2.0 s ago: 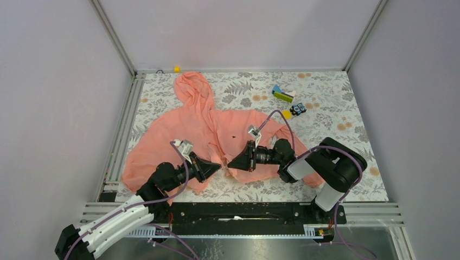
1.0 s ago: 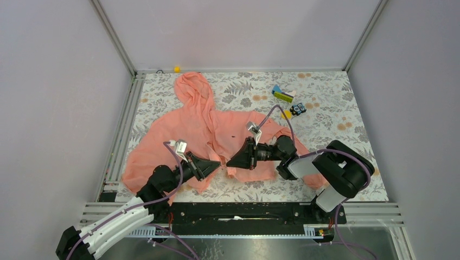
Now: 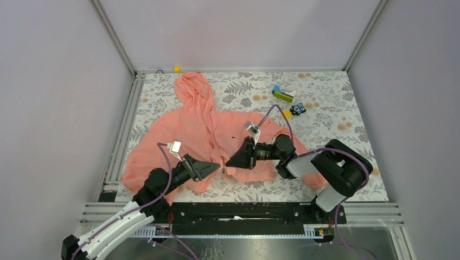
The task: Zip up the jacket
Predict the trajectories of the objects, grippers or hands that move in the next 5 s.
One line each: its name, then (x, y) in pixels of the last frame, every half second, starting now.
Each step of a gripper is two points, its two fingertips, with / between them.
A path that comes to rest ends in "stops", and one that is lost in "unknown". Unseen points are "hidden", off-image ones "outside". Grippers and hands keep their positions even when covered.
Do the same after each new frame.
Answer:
robot's right gripper: (225, 164)/(225, 164) (225, 163)/(225, 163) (227, 167)/(227, 167) (227, 165)/(227, 165) (226, 163)/(226, 163) (226, 163)/(226, 163) (226, 163)/(226, 163) (226, 163)/(226, 163) (224, 160)/(224, 160) (222, 159)/(222, 159) (218, 158)/(218, 158)

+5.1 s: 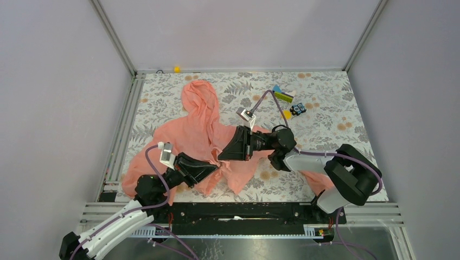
robot's left gripper: (217, 165)/(217, 165) (219, 160)/(219, 160) (216, 156)/(216, 156) (219, 163)/(219, 163) (220, 171)/(221, 171) (222, 177)/(222, 177) (223, 178)/(223, 178) (222, 177)/(222, 177) (226, 176)/(226, 176) (215, 178)/(221, 178) (219, 177)/(222, 177)
robot's right gripper: (217, 157)/(217, 157) (214, 152)/(214, 152) (215, 153)/(215, 153) (214, 158)/(214, 158) (219, 169)/(219, 170) (223, 171)/(224, 171) (222, 168)/(222, 168) (220, 165)/(220, 165) (218, 163)/(218, 163) stops

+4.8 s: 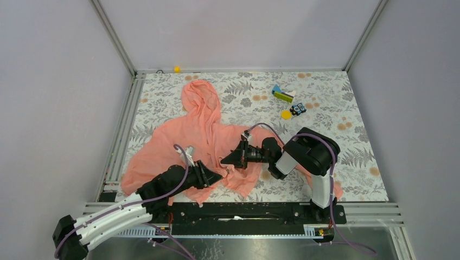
robot's left gripper: (218, 176)/(222, 176) (220, 176)/(225, 175) (222, 173)/(225, 173) (225, 172)/(226, 172) (226, 171)/(227, 171) (230, 179)/(230, 179) (219, 179)/(227, 181) (222, 178)/(230, 179) (225, 177)/(229, 176) stops

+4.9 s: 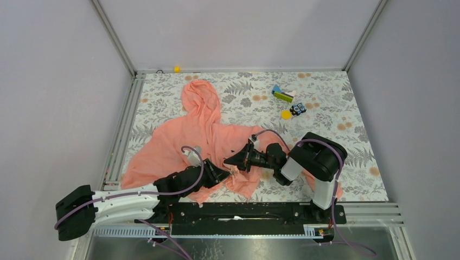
robot's left gripper: (227, 174)/(230, 173) (229, 172)/(229, 172) (230, 172)/(230, 172) (218, 173)/(230, 176) (231, 187)/(241, 190) (229, 187)/(244, 190) (234, 189)/(235, 189) (235, 189)/(235, 189) (237, 176)/(237, 176) stops
robot's right gripper: (224, 161)/(224, 161) (224, 161)/(224, 161) (215, 160)/(215, 160) (222, 165)/(222, 165) (225, 165)/(225, 165) (226, 165)/(226, 165) (228, 167)/(228, 167) (229, 168)/(232, 171) (238, 164)/(248, 164) (242, 180)/(246, 178) (236, 180)/(238, 179)

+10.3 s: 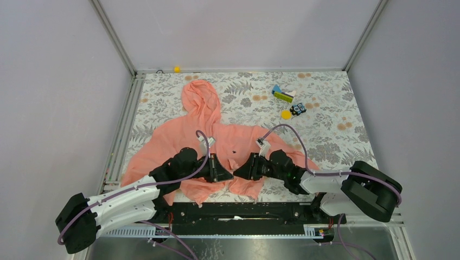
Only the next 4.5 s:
salmon hooded jacket: (208, 149) (208, 149) (208, 149) (208, 149) (208, 149) (208, 149) (208, 149) (207, 145) (206, 139) (206, 138)
robot's left gripper: (233, 176)/(233, 176) (234, 175)/(234, 175) (234, 175)/(234, 175) (231, 175)/(232, 175) (219, 169)/(220, 169) (200, 141)/(201, 141) (189, 103)/(189, 103) (188, 79)/(189, 79) (174, 77)/(184, 75) (177, 83)/(196, 78)
robot's right gripper: (233, 173)/(236, 173) (230, 175)/(233, 174) (230, 171)/(233, 170) (231, 171)/(231, 171) (247, 181)/(247, 181) (242, 183)/(242, 183) (240, 190)/(240, 190) (235, 185)/(235, 185) (227, 182)/(238, 175) (247, 134)/(268, 125)

